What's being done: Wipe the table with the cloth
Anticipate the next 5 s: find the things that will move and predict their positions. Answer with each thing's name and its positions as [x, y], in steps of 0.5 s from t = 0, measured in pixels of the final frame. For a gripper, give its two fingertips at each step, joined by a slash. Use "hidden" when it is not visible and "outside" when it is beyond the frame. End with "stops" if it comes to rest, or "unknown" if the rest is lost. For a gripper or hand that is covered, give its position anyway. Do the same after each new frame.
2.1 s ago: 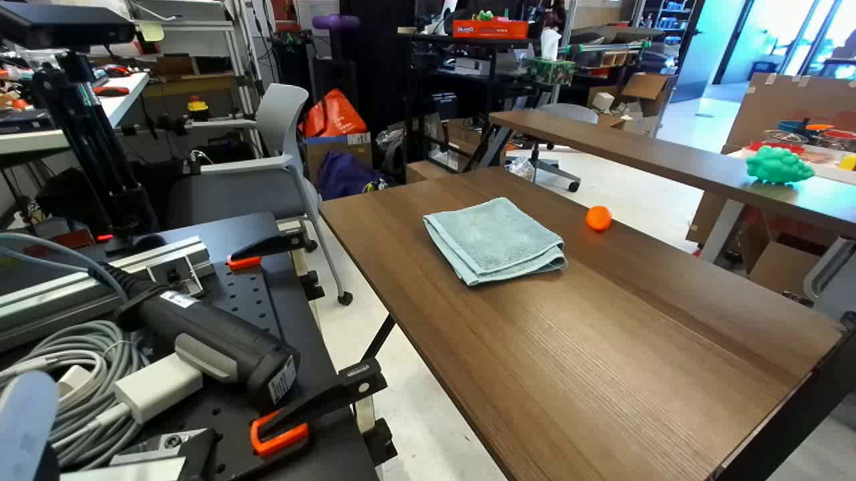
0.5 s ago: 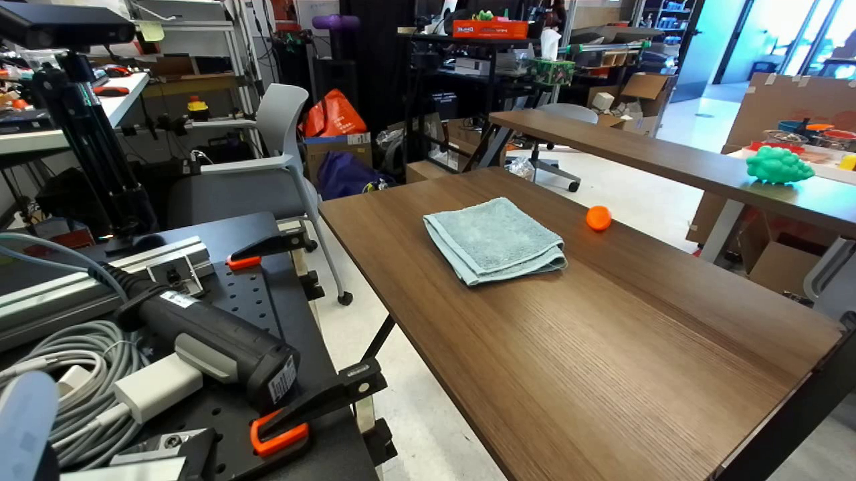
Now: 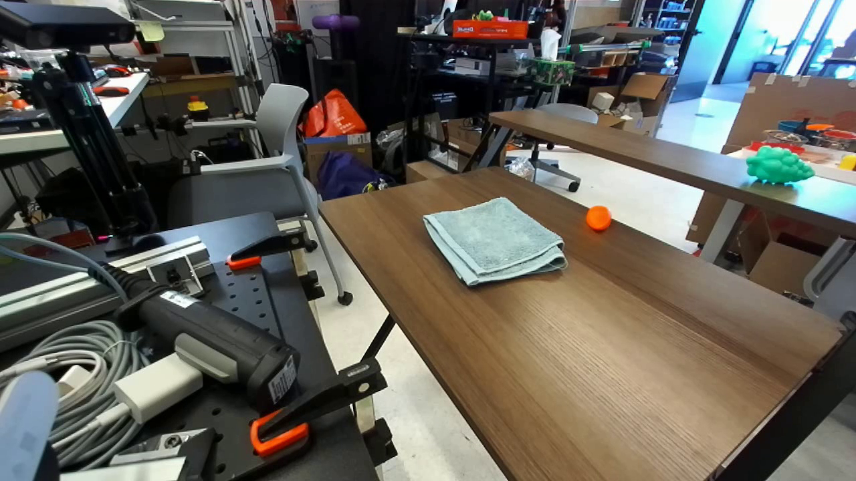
gripper: outside outside outside outside outside outside outside [324, 10]/[319, 9] [455, 59]/[442, 46] [467, 76]/[448, 63] [488, 130]/[448, 122]

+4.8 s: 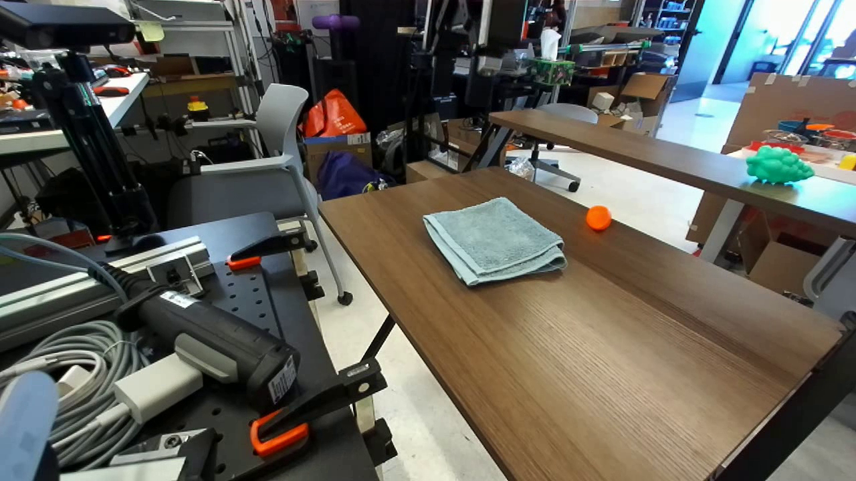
light blue folded cloth: [495, 240] [495, 240] [495, 240] [495, 240] [495, 240] [495, 240] [494, 242] [491, 243] [469, 233] [432, 215] [470, 212]
gripper: [478, 105]/[442, 98] [490, 131]/[450, 124] [503, 171]/[468, 155] [501, 203]/[469, 183] [491, 218]/[464, 197] [492, 241]/[471, 218] [496, 256]/[477, 230] [492, 261]/[473, 234] [476, 253]/[457, 229] [436, 234]/[413, 222] [472, 224]/[451, 212]

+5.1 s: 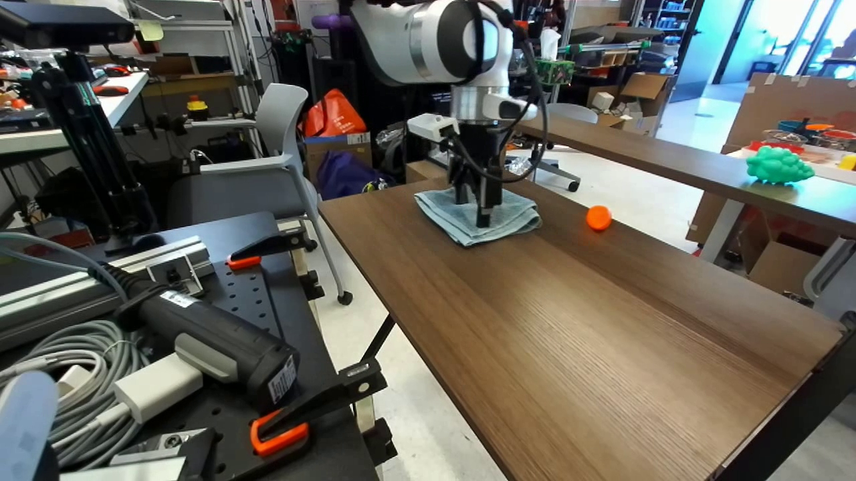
light blue folded cloth: [477, 212] [503, 229] [468, 259] [503, 322] [536, 348] [565, 363] [651, 399] [698, 373] [657, 317] [600, 325] [622, 383]
gripper: [482, 226]/[461, 212] [509, 249]/[488, 227] [469, 279]/[440, 255] [498, 356]/[478, 319] [509, 389]/[500, 343] [520, 387]/[514, 342] [617, 443]/[622, 380] [660, 403]/[673, 345] [623, 334]/[632, 288] [548, 335]/[552, 294] [536, 381]/[530, 339]

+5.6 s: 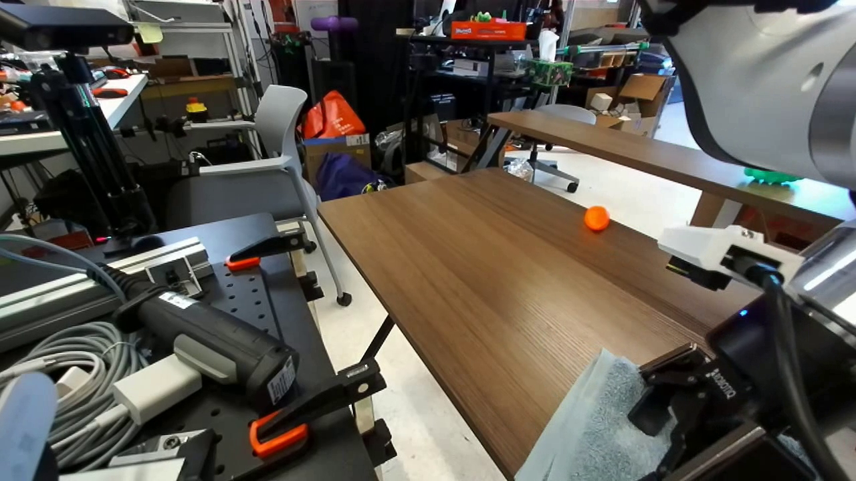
light blue folded cloth: [649, 452] [607, 393] [564, 333] [549, 295] [564, 283] [537, 259] [511, 244] [467, 219] [427, 206] [450, 216] [465, 214]
gripper: outside/[613, 444] [608, 425]/[588, 371] [526, 324]/[504, 298] [522, 317]/[501, 291] [555, 319]/[530, 284] [524, 291]/[494, 265] [523, 283]/[490, 261] [479, 232]/[444, 231] [435, 210]/[399, 217] [451, 223]/[414, 227] [492, 231]/[459, 228]

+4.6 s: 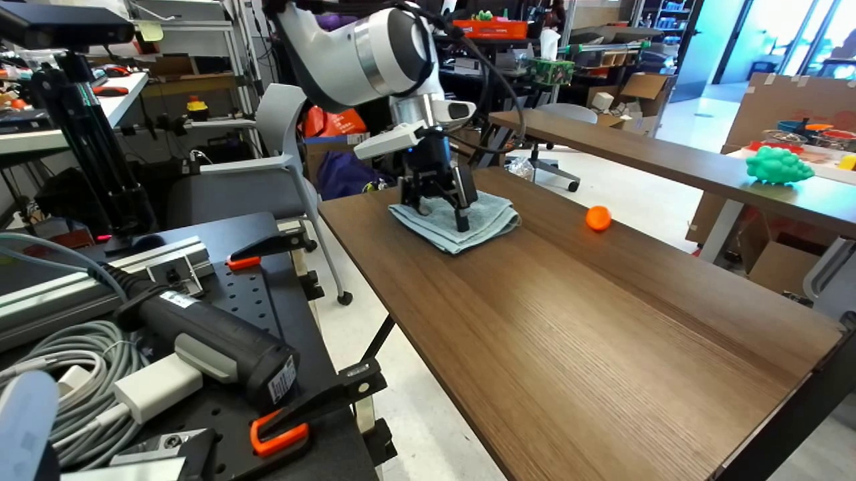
light blue folded cloth: [456, 219] [467, 213] [478, 206] [520, 224] [556, 251] [521, 247] [456, 230] [459, 238] [461, 246] [486, 268] [537, 308]
gripper: [463, 229]/[427, 230] [492, 227]/[460, 224] [479, 208]/[452, 208] [518, 224]/[488, 225] [567, 268]/[528, 264] [534, 247]/[490, 251] [465, 237]/[421, 239] [485, 269]/[434, 253] [479, 263]/[429, 249] [490, 283]/[442, 266] [544, 335]/[491, 307]

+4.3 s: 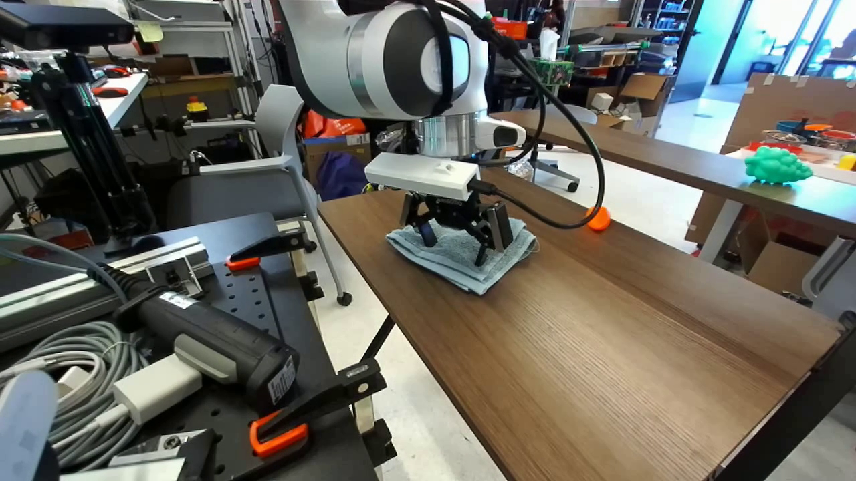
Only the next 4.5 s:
light blue folded cloth: [463, 250] [513, 289] [564, 329] [621, 360] [675, 361] [668, 324] [574, 257] [515, 224] [488, 211] [485, 234]
gripper: [481, 268]/[432, 254] [514, 302]/[465, 281] [566, 371]/[513, 331] [603, 422]/[559, 360] [651, 411]/[609, 349] [656, 367]/[617, 315] [552, 280]/[517, 252] [486, 238]/[452, 221] [497, 235]/[464, 219] [495, 260]/[455, 241]

